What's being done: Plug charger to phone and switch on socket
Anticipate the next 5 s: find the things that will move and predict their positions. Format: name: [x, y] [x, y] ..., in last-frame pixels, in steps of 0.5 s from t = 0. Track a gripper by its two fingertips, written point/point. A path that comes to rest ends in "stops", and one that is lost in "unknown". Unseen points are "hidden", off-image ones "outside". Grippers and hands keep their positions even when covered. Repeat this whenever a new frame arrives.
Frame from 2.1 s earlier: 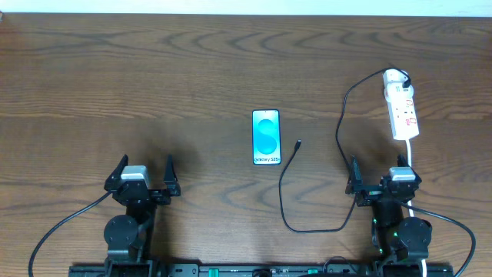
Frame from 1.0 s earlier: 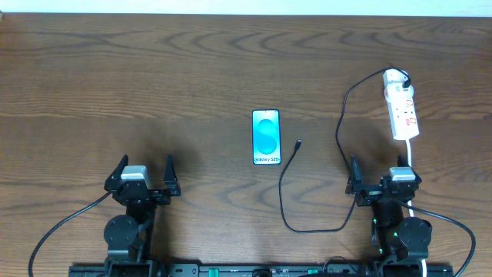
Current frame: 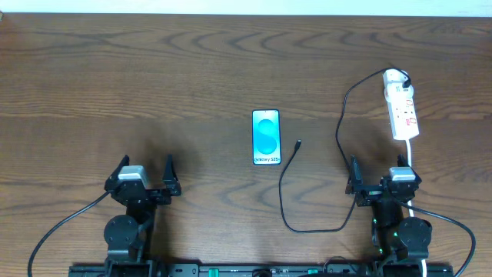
robot's left gripper: [129, 159]/[168, 156] [119, 142]/[164, 147] [131, 122]/[175, 121] [168, 125]/[208, 118] [211, 103]/[251, 103] [233, 125]/[269, 123] [245, 129]/[280, 127] [248, 134]/[282, 133] [250, 131]/[283, 130] [247, 135]/[280, 134] [250, 135]/[283, 134]

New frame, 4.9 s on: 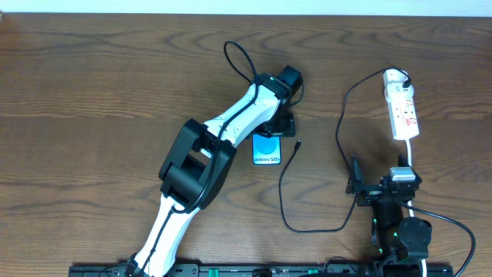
blue-screen smartphone: [266, 137] [266, 137] [266, 137] [266, 137] [267, 137] [267, 137] [266, 134] [284, 144] [278, 105] [260, 88] [261, 89]
robot's left gripper: [250, 135]/[282, 134] [251, 135]/[283, 134] [251, 135]/[283, 134] [250, 135]/[283, 135] [253, 135]/[280, 135] [254, 135]/[279, 135] [250, 133]/[277, 132] [274, 142]/[301, 134] [272, 112]/[284, 86] [256, 99]/[263, 68] [256, 100]/[263, 68]

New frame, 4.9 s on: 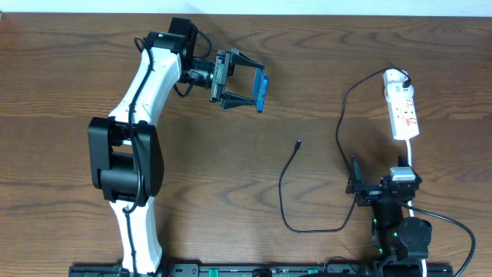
robot's right gripper: [354, 158]/[396, 156] [354, 158]/[396, 156] [354, 158]/[396, 156] [354, 158]/[396, 156] [337, 162]/[372, 151] [348, 156]/[382, 140] [326, 143]/[357, 136] [321, 128]/[353, 132] [270, 123]/[315, 119] [239, 92]/[284, 91] [247, 86]/[271, 87]

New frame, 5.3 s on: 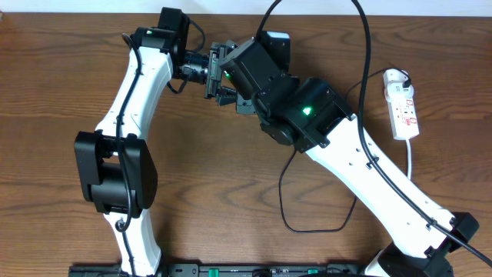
robot's left gripper: [254, 94]/[260, 61] [254, 94]/[260, 61] [254, 94]/[260, 61] [254, 94]/[260, 61] [253, 98]/[261, 56] [252, 100]/[261, 57] [254, 94]/[259, 64] [255, 87]/[258, 71] [256, 80]/[256, 76] [255, 79]/[255, 77] [254, 76]/[254, 74]
robot's right gripper: [251, 83]/[270, 84] [256, 83]/[266, 84] [258, 84]/[264, 84] [261, 84]/[261, 84] [265, 80]/[265, 80] [279, 70]/[279, 70] [268, 79]/[268, 79] [266, 76]/[266, 76] [264, 76]/[264, 76] [261, 63]/[262, 83] [293, 29]/[313, 72]

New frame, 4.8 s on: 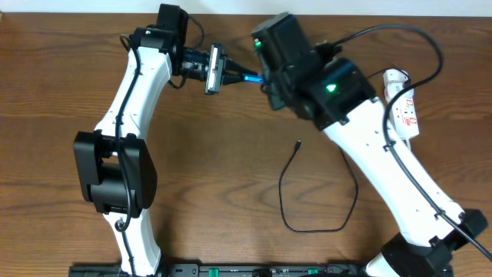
blue-screen smartphone: [258, 76] [251, 72] [248, 65] [247, 62] [247, 62] stops
black charger cable: [337, 158] [337, 158] [337, 158] [337, 158] [337, 158] [337, 158] [337, 158] [337, 158] [336, 158] [333, 156] [329, 152]
robot's left gripper: [255, 76]/[256, 75] [248, 71]/[248, 70] [246, 66]/[246, 64] [245, 62]/[245, 61] stops
robot's right gripper: [269, 48]/[278, 84] [322, 50]/[359, 81] [311, 88]/[351, 106] [305, 126]/[336, 139] [298, 140]/[320, 150] [292, 147]/[309, 155] [292, 148]/[304, 155] [294, 150]/[300, 153] [295, 150]/[298, 152] [295, 150]/[295, 150] [283, 127]/[283, 127]

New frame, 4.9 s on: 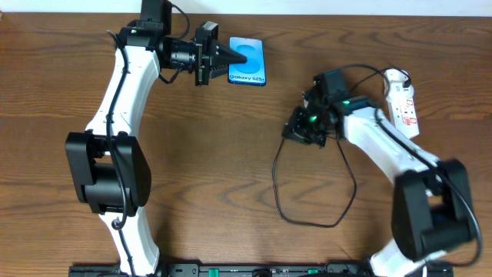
blue-screen smartphone: [247, 62] [248, 45] [249, 32] [254, 31] [258, 32] stops
black charger cable: [331, 155] [320, 144] [308, 135] [302, 127] stops
robot's left gripper: [245, 61]/[245, 60] [246, 44]/[246, 43] [247, 32]/[247, 31] [253, 32]/[253, 30] stops
robot's right gripper: [284, 133]/[284, 133] [273, 119]/[273, 119] [257, 108]/[257, 108] [253, 95]/[253, 95] [254, 88]/[254, 88] stops

